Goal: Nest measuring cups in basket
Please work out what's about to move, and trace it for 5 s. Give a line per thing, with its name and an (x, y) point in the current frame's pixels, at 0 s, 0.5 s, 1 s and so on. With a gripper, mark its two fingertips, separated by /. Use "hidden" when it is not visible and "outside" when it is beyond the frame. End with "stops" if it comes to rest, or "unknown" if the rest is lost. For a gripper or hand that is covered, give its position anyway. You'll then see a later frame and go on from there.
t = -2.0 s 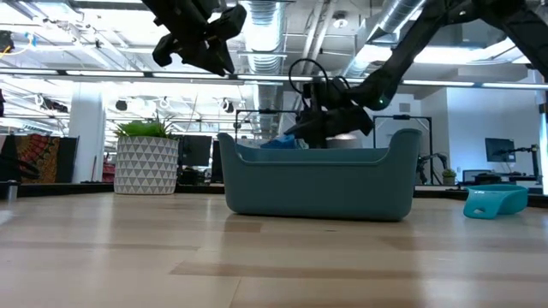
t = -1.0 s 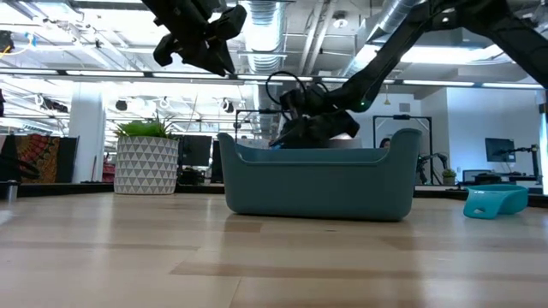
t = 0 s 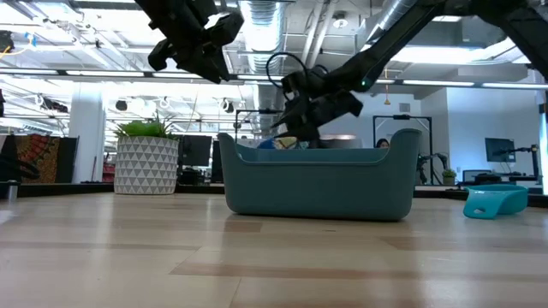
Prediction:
blue measuring cup: (271, 151) (271, 151) (271, 151) (271, 151) (271, 151) (269, 154) (268, 155) (268, 155) (270, 155) (272, 155) (285, 150)
robot's left gripper: (224, 78)/(231, 76) (225, 77)/(231, 75) (220, 81)/(227, 80) (221, 79)/(227, 78) (221, 79)/(227, 78) (220, 79)/(227, 78) (212, 86)/(219, 86) (200, 92)/(206, 93) (208, 96)/(214, 97) stops
robot's right gripper: (273, 123)/(277, 134) (308, 157)/(312, 162) (295, 130)/(299, 134) (273, 129)/(275, 132) (272, 131)/(273, 132) (272, 147)/(273, 148) (278, 144)/(280, 146) (277, 138)/(286, 145) (275, 152)/(281, 157) (274, 157)/(277, 160) (276, 152)/(276, 153)

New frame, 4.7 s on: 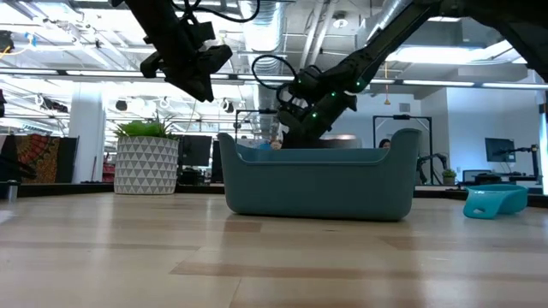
blue measuring cup: (272, 155) (294, 146) (307, 141) hidden hidden hidden hidden hidden hidden hidden hidden
robot's left gripper: (208, 98)/(214, 98) (208, 98)/(214, 99) (240, 108)/(244, 107) (262, 147)/(265, 147) (262, 146)/(265, 146) (264, 127)/(267, 127) (280, 113)/(282, 112) (273, 157)/(275, 156) (263, 166)/(265, 166) (263, 173)/(264, 174) (264, 169)/(264, 169)
robot's right gripper: (274, 165)/(276, 167) (281, 139)/(281, 140) (352, 164)/(352, 165) (364, 173)/(367, 175) (363, 166)/(372, 170) (364, 114)/(371, 122) (356, 122)/(360, 128) (361, 129)/(363, 133) stops

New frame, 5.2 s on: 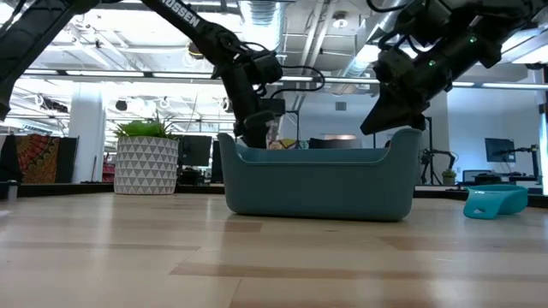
robot's left gripper: (265, 162)/(265, 162) (267, 165)/(267, 165) (273, 163)/(273, 163) (274, 163)/(274, 162) (276, 160)/(276, 160) (276, 159)/(276, 159) (278, 157)/(278, 157) (285, 148)/(285, 148) (278, 153)/(278, 152) (266, 153)/(267, 151) (286, 150)/(287, 148)
robot's right gripper: (362, 129)/(364, 132) (357, 121)/(359, 125) (294, 122)/(295, 122) (284, 142)/(284, 139) (292, 151)/(287, 145) (289, 152)/(286, 149) (289, 153)/(282, 146) (288, 151)/(286, 149) (296, 148)/(295, 148) (365, 150)/(365, 150) (408, 182)/(408, 182)

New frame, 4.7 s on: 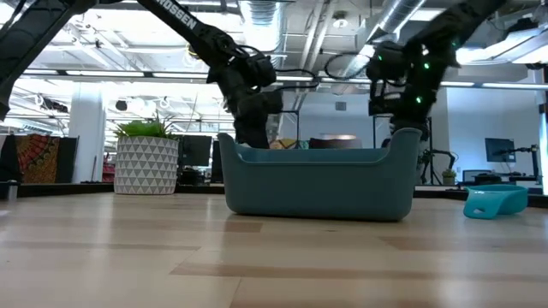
blue measuring cup: hidden hidden hidden hidden hidden hidden hidden (302, 93) (310, 92) (310, 87) (291, 93)
robot's left gripper: (269, 157)/(270, 155) (288, 151)/(289, 149) (294, 121)/(295, 119) (281, 134)/(283, 133) (265, 135)/(267, 133) (268, 136)/(271, 134) (286, 116)/(289, 114) (288, 113)/(291, 111) (287, 109)/(291, 107) (288, 108)/(291, 107) (275, 113)/(275, 113)
robot's right gripper: (391, 165)/(392, 165) (408, 184)/(409, 183) (391, 168)/(396, 166) (348, 166)/(351, 166) (356, 183)/(359, 182) (352, 176)/(353, 176) (328, 100)/(330, 100) (321, 93)/(322, 93) (327, 86)/(328, 86) (320, 78)/(322, 78) (311, 84)/(314, 85)

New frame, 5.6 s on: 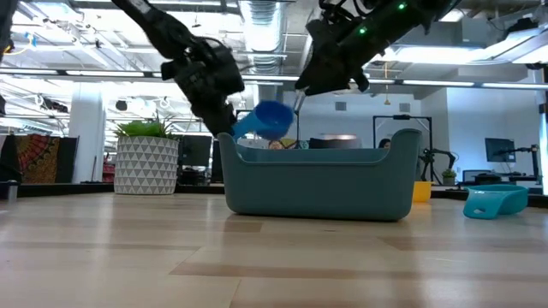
blue measuring cup: (267, 121) (274, 141) (272, 148) (271, 152) hidden hidden hidden hidden hidden hidden hidden
robot's left gripper: (235, 132)/(235, 132) (232, 149)/(232, 149) (228, 155)/(228, 155) (228, 159)/(225, 155) (223, 162)/(220, 158) (219, 155)/(218, 155) (235, 183)/(235, 183) (248, 155)/(248, 155) (222, 168)/(222, 168) (245, 163)/(245, 163) (229, 173)/(229, 173)
robot's right gripper: (297, 87)/(307, 95) (309, 89)/(318, 96) (311, 92)/(321, 99) (312, 93)/(321, 99) (317, 100)/(327, 105) (342, 118)/(348, 119) (341, 116)/(346, 118) (341, 117)/(347, 118) (339, 115)/(345, 117) (335, 112)/(341, 114) (325, 120)/(331, 122)

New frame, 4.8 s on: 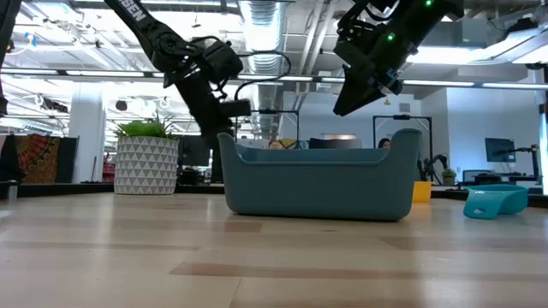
robot's left gripper: (238, 164)/(238, 164) (235, 171)/(235, 171) (237, 170)/(237, 170) (243, 166)/(243, 166) (236, 171)/(236, 171) (248, 162)/(248, 162) (232, 177)/(232, 177) (247, 174)/(247, 174) (258, 163)/(258, 163) (222, 190)/(222, 190) (255, 183)/(255, 183)
robot's right gripper: (336, 113)/(341, 115) (303, 142)/(306, 143) (289, 167)/(290, 168) (296, 172)/(297, 172) (292, 179)/(292, 179) (283, 174)/(283, 175) (280, 171)/(281, 172) (282, 173)/(282, 174) (280, 172)/(280, 172) (301, 154)/(301, 154) (342, 134)/(342, 134)

